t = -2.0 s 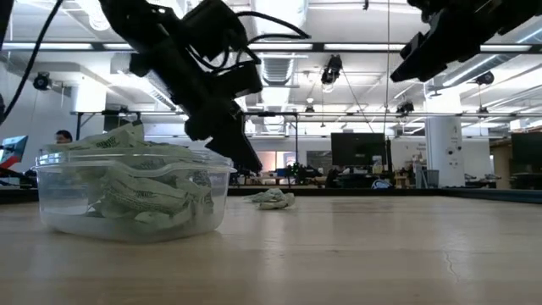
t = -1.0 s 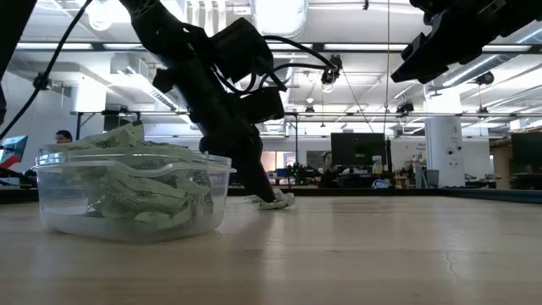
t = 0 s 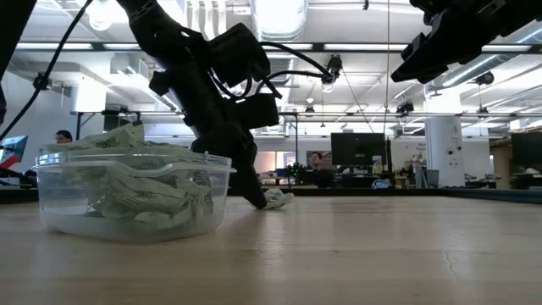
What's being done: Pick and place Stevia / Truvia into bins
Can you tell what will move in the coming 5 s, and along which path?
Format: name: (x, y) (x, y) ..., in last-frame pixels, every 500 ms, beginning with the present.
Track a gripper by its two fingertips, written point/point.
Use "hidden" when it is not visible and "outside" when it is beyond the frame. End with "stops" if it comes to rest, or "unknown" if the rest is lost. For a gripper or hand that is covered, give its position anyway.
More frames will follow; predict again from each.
green Truvia packet: (274, 202) (257, 168) (239, 133) (182, 114) (149, 136) (148, 153) stops
robot's left gripper: (260, 206)/(260, 206) (265, 183)/(265, 183) (232, 148)/(232, 148) (131, 112)/(131, 112) (114, 149)/(112, 149) (140, 143)/(115, 138) (227, 84)/(222, 86) (254, 139)/(255, 144) (249, 156)/(251, 157) (256, 184)/(258, 186) (250, 191)/(252, 193)

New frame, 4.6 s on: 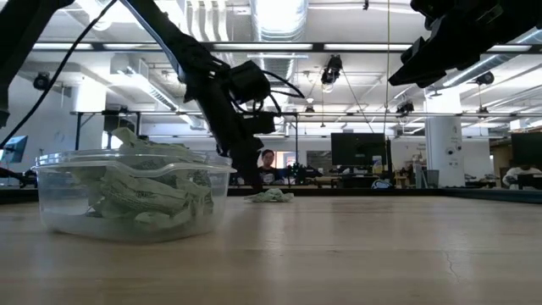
green Truvia packet: (257, 197) (257, 197) (256, 198) (256, 197) (220, 158) (185, 118) (147, 143) (140, 145) (139, 141) (139, 145) (140, 151)
robot's left gripper: (256, 185)/(258, 187) (250, 193)/(252, 194) (249, 202)/(250, 204) (250, 198)/(250, 198) (231, 161)/(231, 161) (178, 118)/(178, 118) (133, 152)/(133, 152) (124, 154)/(124, 154) (125, 146)/(125, 146) (120, 158)/(120, 158) (140, 160)/(124, 156)

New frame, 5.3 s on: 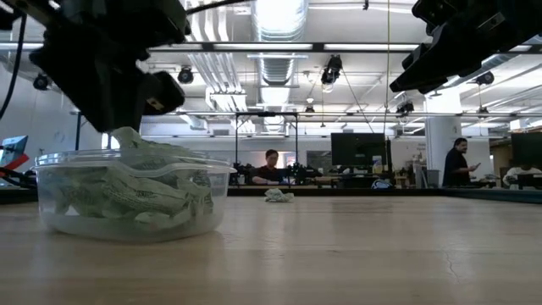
green Truvia packet: (275, 193) (275, 193) (275, 193) (275, 193) (275, 193) (275, 193) (275, 193) (274, 193) (274, 191) (270, 171) (249, 121)
robot's left gripper: (127, 145)/(109, 138) (157, 145)/(140, 140) (148, 174)/(133, 171) (172, 100)/(159, 93) (196, 76)/(194, 76) (187, 81)/(185, 81) (186, 82)/(184, 82) (187, 82)/(185, 82) (187, 81)/(185, 82) (185, 84)/(183, 84) (184, 85)/(182, 86)
robot's right gripper: (397, 86)/(392, 90) (396, 86)/(392, 89) (396, 87)/(392, 90) (394, 84)/(389, 87) (320, 124)/(321, 124) (281, 186)/(284, 185) (264, 191)/(272, 188) (273, 192)/(283, 188) (281, 201)/(287, 198) (284, 188)/(284, 188) (258, 140)/(258, 140)

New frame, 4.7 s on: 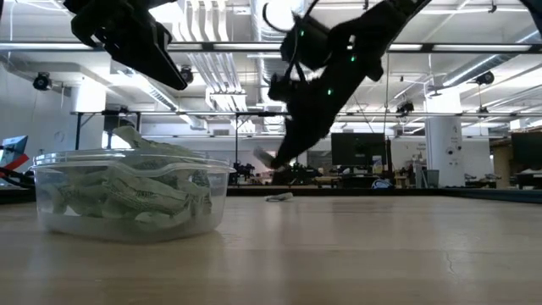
green Truvia packet: (268, 159) (236, 95) (195, 21) (165, 72) (136, 124) (130, 134) stops
robot's left gripper: (184, 85)/(182, 86) (182, 87)/(180, 88) (162, 113)/(160, 116) (158, 117)/(156, 120) (158, 117)/(155, 120) (157, 118)/(154, 121) (153, 120)/(150, 124) stops
robot's right gripper: (277, 171)/(277, 171) (242, 111)/(242, 111) (203, 37)/(202, 37) (163, 88)/(162, 88) (193, 118)/(190, 115) (250, 172)/(250, 164) (265, 180)/(265, 177) (269, 181)/(270, 179) (279, 193)/(282, 191) (287, 206)/(289, 205) (287, 205)/(287, 205)

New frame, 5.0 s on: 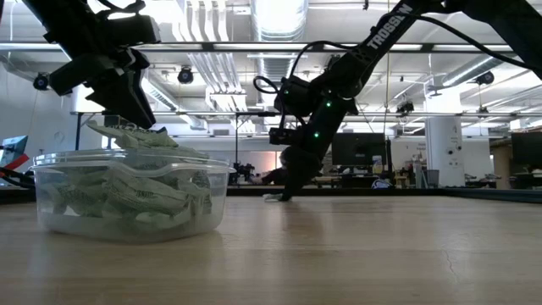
green Truvia packet: (276, 197) (269, 156) (245, 127) (190, 85) (149, 88) (112, 101) (102, 103) (100, 123) (98, 143) stops
robot's left gripper: (153, 121)/(150, 124) (152, 121)/(149, 124) (152, 121)/(149, 124) (152, 122)/(149, 125) (152, 122)/(149, 125) (151, 122)/(148, 126) (150, 123)/(147, 126) (150, 124)/(147, 127) (172, 66)/(171, 67) (159, 33)/(156, 29) (142, 15)/(137, 10)
robot's right gripper: (287, 205)/(287, 205) (277, 167)/(277, 167) (261, 134)/(261, 134) (215, 93)/(215, 93) (170, 108)/(170, 108) (131, 123)/(131, 123) (130, 121)/(130, 122) (127, 77)/(129, 90) (254, 23)/(243, 40) (322, 14)/(315, 24) (406, 4)/(395, 15)

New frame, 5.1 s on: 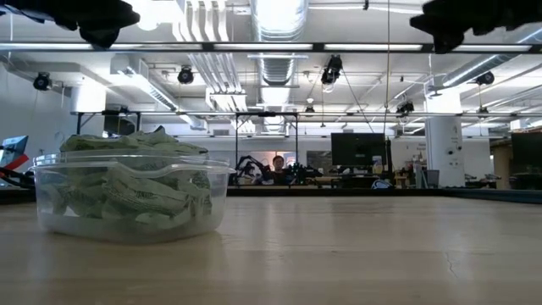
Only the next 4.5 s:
robot's left gripper: (139, 15)/(133, 10) (118, 25)/(111, 20) (111, 24)/(103, 19) (114, 30)/(107, 25) (124, 37)/(118, 33) (130, 50)/(125, 46) (135, 59)/(130, 56) (140, 72)/(136, 69) (143, 83)/(139, 80) (142, 92)/(139, 90)
robot's right gripper: (417, 10)/(406, 22) (444, 32)/(432, 42) (449, 58)/(434, 64) (433, 75)/(422, 80) (431, 79)/(421, 84) (430, 76)/(420, 82) (430, 77)/(421, 82) (430, 80)/(421, 85) (430, 80)/(421, 85) (429, 89)/(420, 94)

